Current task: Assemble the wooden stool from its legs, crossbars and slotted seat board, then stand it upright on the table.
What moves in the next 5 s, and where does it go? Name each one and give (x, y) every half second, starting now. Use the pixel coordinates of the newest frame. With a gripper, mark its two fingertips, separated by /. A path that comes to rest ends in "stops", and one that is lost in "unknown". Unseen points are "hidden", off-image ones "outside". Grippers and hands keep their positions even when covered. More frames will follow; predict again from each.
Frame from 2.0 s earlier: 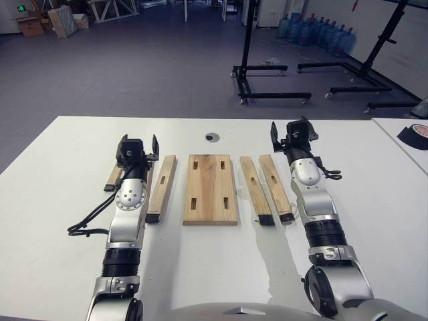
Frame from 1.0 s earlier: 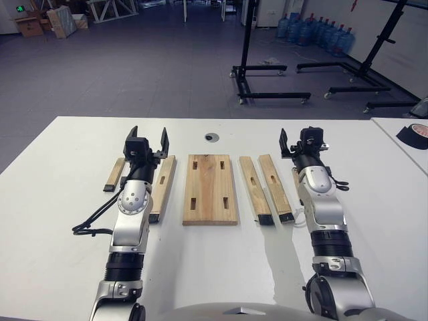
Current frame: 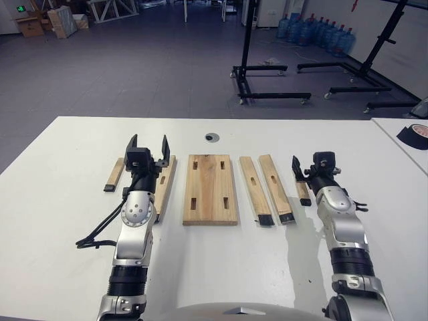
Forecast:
short wooden crossbar: (300, 187) (301, 187) (281, 173) (230, 138) (199, 140) (194, 151) (197, 152) (159, 151) (134, 155) (132, 160) (131, 164)
left gripper: (136, 134)/(165, 134) (132, 140)/(161, 139) (143, 140)/(167, 139) (174, 133)/(186, 130) (186, 126)/(192, 122) (188, 127)/(194, 123) (194, 133)/(199, 130) (155, 135)/(162, 133) (129, 139)/(136, 138) (126, 145)/(134, 143) (126, 149)/(134, 148)
right gripper: (294, 156)/(322, 154) (295, 179)/(315, 178) (277, 181)/(291, 178) (232, 152)/(243, 145) (205, 155)/(213, 144) (200, 166)/(207, 154) (202, 168)/(210, 156) (217, 159)/(233, 147) (228, 146)/(247, 138) stops

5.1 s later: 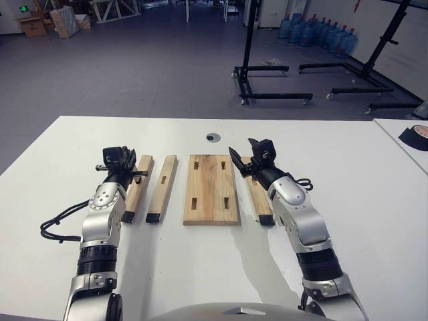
left gripper: (126, 150)/(134, 149) (129, 151)/(137, 150) (130, 152)/(139, 150) (127, 159)/(141, 158) (123, 157)/(140, 157) (121, 148)/(137, 147) (113, 122)/(131, 122) (112, 116)/(133, 116) (116, 117)/(138, 116) (121, 118)/(143, 116) (122, 120)/(148, 122)

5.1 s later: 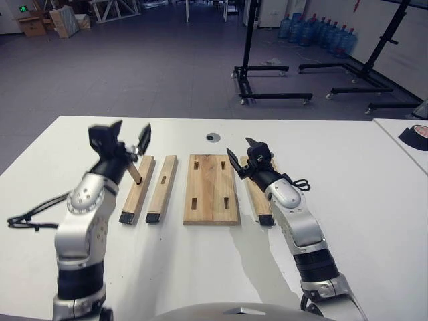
short wooden crossbar: (131, 166) (131, 166) (130, 165) (129, 158) (146, 134) (160, 149) (173, 162) (187, 157) (223, 117) (223, 106) (222, 112)
slotted wooden stool leg: (138, 189) (138, 189) (139, 182) (143, 171) (179, 147) (195, 169) (210, 188) (222, 181) (252, 135) (248, 120) (246, 126)
left gripper: (122, 120)/(149, 124) (123, 183)/(148, 182) (123, 195)/(146, 194) (134, 189)/(149, 187) (166, 168)/(184, 168) (179, 187)/(195, 194) (190, 204)/(205, 217) (193, 204)/(207, 217) (189, 192)/(200, 204) (197, 198)/(207, 222) (193, 206)/(201, 232)
right gripper: (227, 148)/(245, 138) (227, 148)/(246, 139) (229, 146)/(248, 139) (227, 143)/(244, 135) (221, 135)/(230, 131) (217, 147)/(219, 144) (214, 159)/(212, 155) (226, 156)/(224, 153) (254, 119)/(256, 116) (241, 112)/(251, 106) (240, 117)/(249, 111)

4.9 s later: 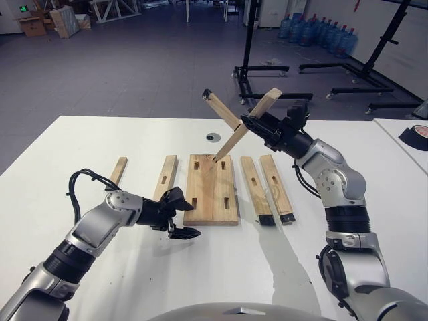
short wooden crossbar: (223, 111) (219, 116) (219, 118) (211, 131) (205, 143) (209, 154) (214, 157) (214, 157) (212, 156) (211, 156) (207, 151)
slotted wooden stool leg: (247, 125) (244, 129) (243, 132) (237, 141) (234, 149) (240, 158) (245, 160) (243, 159) (240, 159) (239, 159) (237, 151)
slotted wooden seat board: (211, 190) (210, 189) (211, 189) (207, 199) (204, 207) (204, 212) (206, 218) (206, 220) (206, 220) (206, 220) (207, 214)
left gripper: (194, 208)/(201, 233) (191, 200)/(198, 227) (195, 207)/(199, 235) (192, 219)/(191, 250) (188, 229)/(185, 264) (186, 233)/(183, 268) (186, 237)/(184, 272) (186, 238)/(186, 273) (187, 234)/(187, 269) (188, 233)/(187, 267) (192, 230)/(191, 264)
right gripper: (241, 116)/(249, 110) (237, 120)/(246, 115) (236, 123)/(245, 118) (229, 136)/(235, 126) (224, 150)/(228, 136) (231, 162)/(233, 146) (238, 161)/(238, 148) (237, 158)/(236, 148) (235, 158)/(235, 147) (234, 158)/(233, 147) (233, 182)/(236, 162)

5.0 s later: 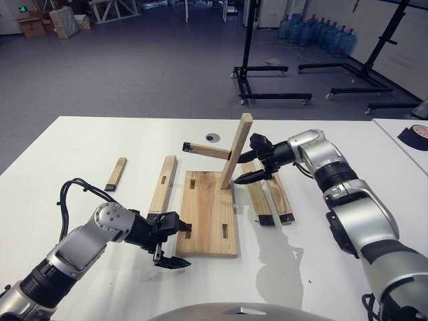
slotted wooden stool leg: (276, 189) (276, 189) (276, 188) (280, 167) (273, 98) (211, 153) (211, 177) (212, 175) (206, 174) (168, 154) (150, 150)
left gripper: (192, 230)/(191, 264) (188, 210)/(196, 240) (188, 181)/(207, 204) (188, 175)/(208, 194) (190, 148)/(202, 159) (193, 139)/(194, 153) (187, 150)/(207, 165) (188, 152)/(207, 163) (184, 153)/(203, 161) (156, 136)/(168, 144) (145, 134)/(154, 142)
right gripper: (233, 182)/(236, 162) (262, 186)/(275, 171) (270, 189)/(294, 189) (276, 179)/(293, 178) (273, 125)/(286, 123) (226, 188)/(234, 172) (226, 207)/(233, 189) (228, 205)/(235, 186) (226, 206)/(230, 186) (220, 216)/(225, 193) (223, 228)/(224, 202)

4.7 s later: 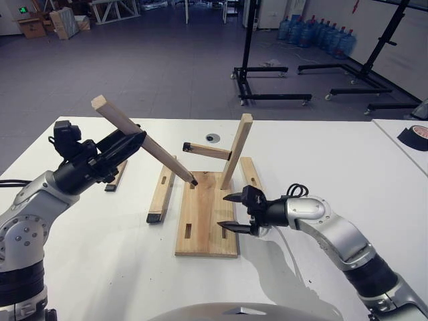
short wooden crossbar: (207, 151) (208, 152) (205, 153) (207, 163) (209, 171) (208, 174) (206, 173) (207, 171) (207, 170) (207, 168) (207, 167)
slotted wooden stool leg: (237, 151) (237, 152) (234, 151) (235, 157) (236, 162) (235, 164) (234, 163) (235, 162) stops
slotted wooden stool leg: (144, 140) (154, 156) (164, 159) (164, 165) (166, 172) (172, 179) (166, 177) (175, 176) (180, 183) (179, 179) (178, 175)
slotted wooden seat board: (207, 214) (208, 214) (211, 217) (222, 227) (230, 237) (230, 240) (229, 239) (228, 236) (227, 236) (226, 234) (224, 233)
left gripper: (139, 124)/(146, 132) (149, 141)/(158, 149) (160, 144)/(169, 152) (160, 151)/(169, 160) (162, 158)/(171, 167) (168, 163)/(177, 173) (163, 161)/(171, 172) (172, 161)/(181, 171) (177, 168)/(185, 180) (177, 165)/(184, 177) (177, 162)/(183, 174)
right gripper: (217, 223)/(223, 198) (227, 232)/(225, 205) (231, 231)/(225, 204) (246, 238)/(236, 210) (258, 243)/(245, 215) (259, 245)/(245, 217) (257, 244)/(244, 217) (255, 243)/(242, 215) (254, 243)/(241, 215) (252, 243)/(240, 215) (250, 243)/(238, 214)

